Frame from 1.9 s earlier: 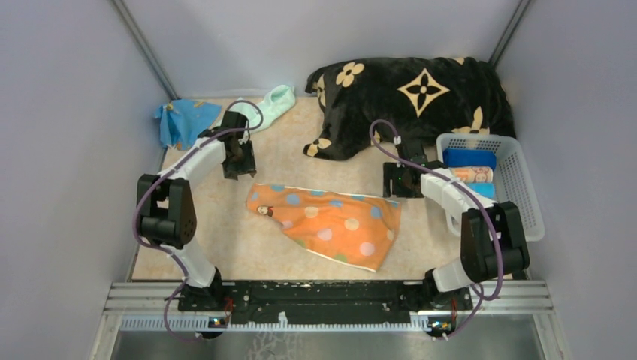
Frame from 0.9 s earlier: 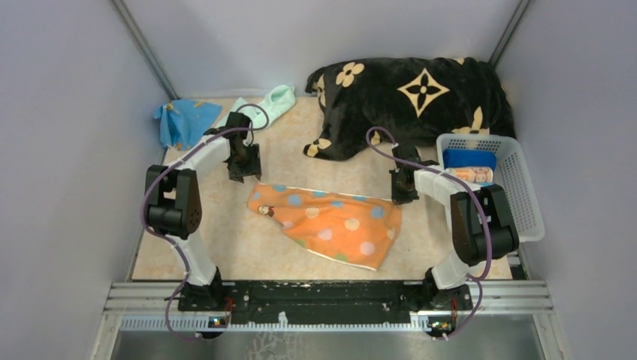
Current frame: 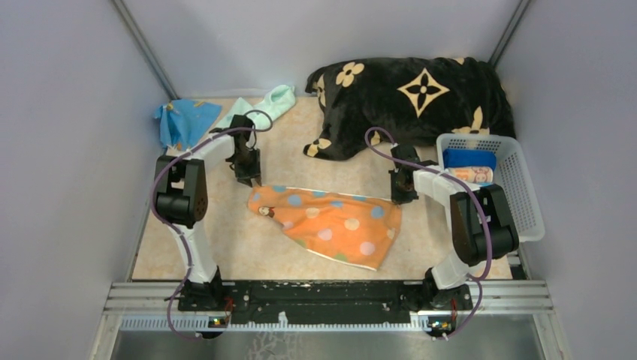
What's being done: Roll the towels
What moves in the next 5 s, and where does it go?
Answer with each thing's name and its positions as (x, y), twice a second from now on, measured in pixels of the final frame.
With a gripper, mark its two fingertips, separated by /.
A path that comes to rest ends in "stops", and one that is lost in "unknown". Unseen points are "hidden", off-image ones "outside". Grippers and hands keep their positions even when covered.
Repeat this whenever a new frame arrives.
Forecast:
orange polka-dot towel: (332, 223) (333, 223) (322, 180) (316, 176) (324, 218) (330, 201) (330, 204) (328, 211) (326, 203) (322, 202) (321, 209)
robot's left gripper: (254, 186)/(261, 184) (260, 190)/(260, 190) (240, 133)/(240, 133) (214, 152)/(214, 152) (243, 181)/(243, 181) (259, 164)/(259, 164) (255, 179)/(255, 179) (250, 186)/(250, 186) (247, 166)/(247, 166) (243, 165)/(243, 165) (240, 180)/(240, 180)
robot's right gripper: (397, 202)/(398, 202) (398, 202)/(398, 202) (405, 153)/(406, 153) (418, 157)/(419, 157) (404, 177)/(404, 177) (404, 167)/(405, 167) (406, 172)/(407, 172) (410, 184)/(410, 184) (403, 171)/(404, 171) (397, 170)/(398, 169) (396, 179)/(396, 179)

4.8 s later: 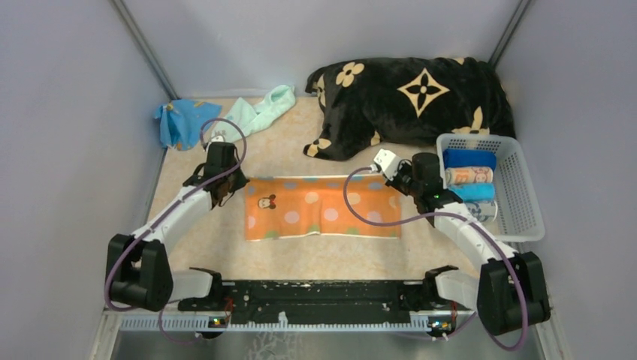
orange polka-dot towel: (322, 207) (320, 214) (317, 220) (317, 221) (317, 221) (317, 221) (317, 221) (317, 221) (318, 217) (319, 210) (322, 198)
robot's left gripper: (242, 179)/(242, 179) (240, 197)/(240, 197) (233, 210)/(243, 200) (260, 226)/(271, 215) (264, 227)/(275, 216) (257, 221)/(270, 211) (242, 205)/(257, 194) (238, 189)/(253, 176) (243, 209)/(251, 199) (246, 190)/(246, 190) (247, 160)/(247, 160)
robot's right gripper: (396, 174)/(396, 173) (394, 198)/(394, 196) (402, 208)/(406, 198) (384, 186)/(402, 183) (378, 199)/(395, 207) (381, 211)/(388, 215) (392, 214)/(392, 214) (395, 216)/(395, 216) (394, 214)/(394, 214) (400, 206)/(400, 207) (401, 174)/(401, 174)

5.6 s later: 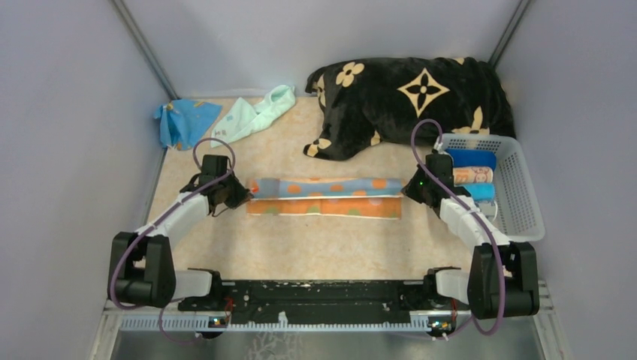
orange polka-dot towel: (325, 198) (324, 198) (322, 198) (321, 199) (320, 200) (320, 200) (320, 200) (317, 206) stops
robot's left gripper: (250, 196)/(250, 196) (250, 209)/(250, 209) (248, 209)/(249, 208) (242, 210)/(249, 204) (234, 199)/(244, 190) (254, 190)/(261, 185) (251, 196)/(256, 191) (245, 212)/(256, 202) (228, 200)/(247, 188) (231, 201)/(249, 191) (248, 200)/(258, 193)
robot's right gripper: (405, 190)/(405, 190) (402, 210)/(402, 210) (398, 206)/(400, 207) (398, 212)/(405, 215) (394, 186)/(406, 191) (379, 181)/(389, 186) (382, 179)/(390, 185) (381, 192)/(392, 196) (385, 194)/(398, 196) (381, 202)/(395, 202) (374, 188)/(388, 188)

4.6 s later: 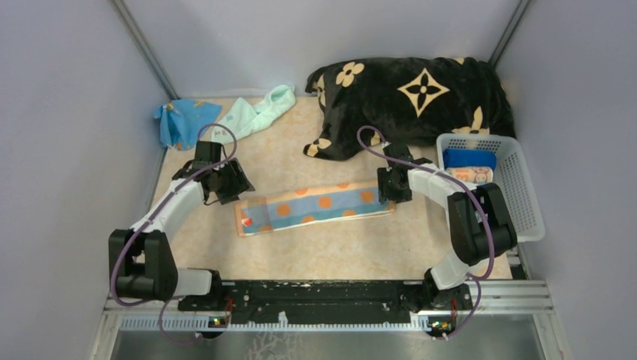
orange polka-dot towel: (316, 208) (316, 208) (314, 208) (313, 209) (311, 209) (309, 210) (334, 205) (331, 205) (327, 206) (323, 208) (321, 207)
robot's left gripper: (239, 197)/(253, 189) (246, 199)/(255, 192) (238, 203)/(248, 193) (226, 198)/(243, 185) (213, 194)/(235, 183) (209, 192)/(231, 183) (227, 193)/(248, 184) (257, 210)/(271, 200) (275, 217)/(285, 210) (282, 217)/(285, 215) (285, 217)/(286, 216)
robot's right gripper: (382, 201)/(396, 201) (369, 178)/(382, 179) (376, 180)/(387, 183) (377, 186)/(391, 186) (378, 197)/(387, 195) (378, 197)/(379, 197) (419, 181)/(419, 181) (384, 176)/(384, 176) (321, 194)/(321, 194) (302, 203)/(303, 203) (295, 209)/(295, 209)

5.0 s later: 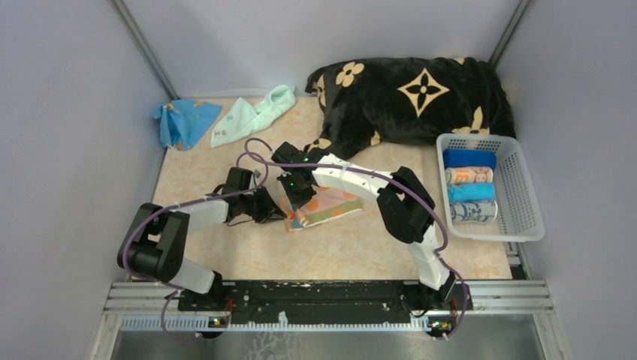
robot's left gripper: (285, 217)/(286, 216) (285, 217)/(286, 216) (281, 217)/(284, 216) (273, 209)/(282, 204) (298, 207)/(302, 205) (282, 220)/(288, 215) (287, 192)/(292, 188) (280, 203)/(284, 199) (295, 173)/(305, 168) (280, 172)/(295, 167) (271, 198)/(284, 193)
robot's right gripper: (295, 209)/(295, 208) (292, 210)/(293, 210) (282, 213)/(291, 209) (325, 188)/(337, 188) (335, 187)/(344, 189) (342, 197)/(350, 200) (332, 169)/(338, 172) (336, 180)/(343, 183) (336, 214)/(346, 214) (337, 206)/(348, 203) (343, 210)/(350, 207)

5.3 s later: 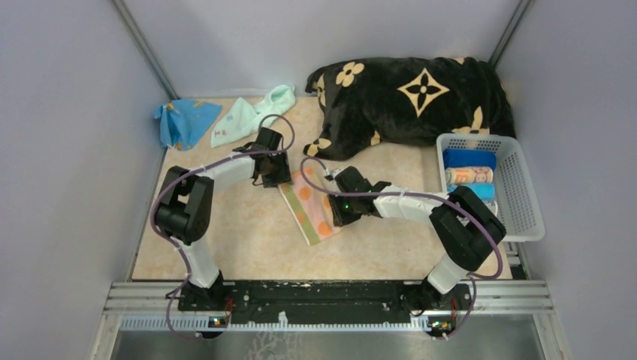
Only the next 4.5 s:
robot's left gripper: (280, 186)/(292, 183) (304, 173)/(319, 174) (292, 182)/(309, 181) (300, 203)/(313, 203) (297, 189)/(313, 189) (261, 203)/(277, 195) (274, 232)/(289, 221) (288, 230)/(296, 224) (283, 221)/(287, 217) (284, 218)/(288, 216)
robot's right gripper: (334, 224)/(339, 222) (323, 233)/(333, 227) (320, 244)/(328, 229) (323, 252)/(328, 237) (306, 247)/(312, 234) (310, 236)/(311, 235) stops

